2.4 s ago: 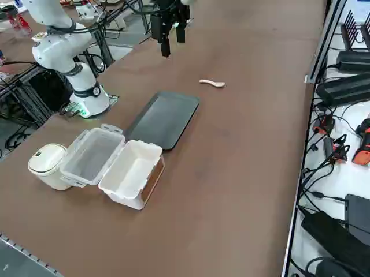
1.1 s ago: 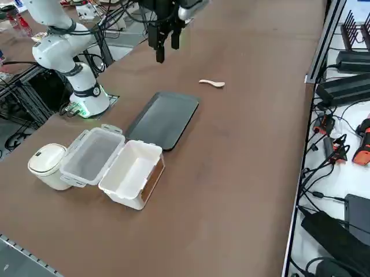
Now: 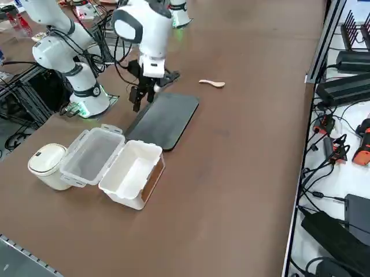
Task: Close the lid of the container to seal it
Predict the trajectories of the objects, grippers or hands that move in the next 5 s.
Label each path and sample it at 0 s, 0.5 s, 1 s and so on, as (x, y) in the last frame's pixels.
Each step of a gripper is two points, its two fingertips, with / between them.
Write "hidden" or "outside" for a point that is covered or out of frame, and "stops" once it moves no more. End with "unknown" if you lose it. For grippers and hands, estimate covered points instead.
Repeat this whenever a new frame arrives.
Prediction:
gripper: (136, 111)/(150, 102) (126, 116)/(140, 112) (116, 126)/(127, 124) (114, 133)/(119, 132) (113, 136)/(115, 135) (116, 136)/(118, 136) (116, 137)/(117, 137) (112, 138)/(114, 139) (109, 140)/(110, 140) (108, 141)/(108, 141) (106, 142)/(106, 142)

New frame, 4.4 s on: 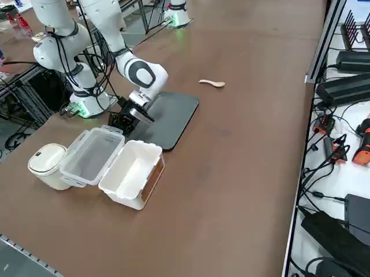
white container with translucent hinged lid: (114, 166) (114, 165) (113, 165) (113, 165) (115, 164) (117, 163) (119, 163) (123, 166) (127, 169) (131, 171) (131, 171)
gripper: (108, 141)/(108, 141) (106, 141)/(106, 142) (105, 141)/(105, 142) (105, 140)/(105, 140) (108, 139)/(108, 139) (110, 137)/(111, 137) (113, 136)/(113, 136) (113, 136)/(114, 136) (115, 133)/(115, 133) (124, 113)/(124, 113) (126, 114)/(127, 114)

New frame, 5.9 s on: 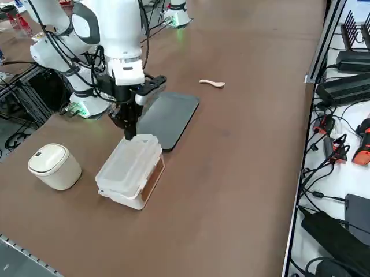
gripper: (131, 137)/(131, 137) (134, 146)/(134, 146) (136, 154)/(137, 154) (139, 162)/(139, 161) (139, 164)/(140, 163) (139, 164)/(140, 164) (139, 167)/(144, 161) (138, 168)/(145, 159) (135, 165)/(144, 154) (130, 152)/(144, 137) (136, 128)/(152, 110)

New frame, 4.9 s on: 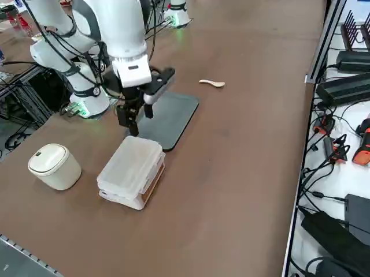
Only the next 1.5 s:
gripper: (134, 135)/(149, 118) (141, 97)/(159, 80) (143, 59)/(164, 46) (146, 47)/(167, 36)

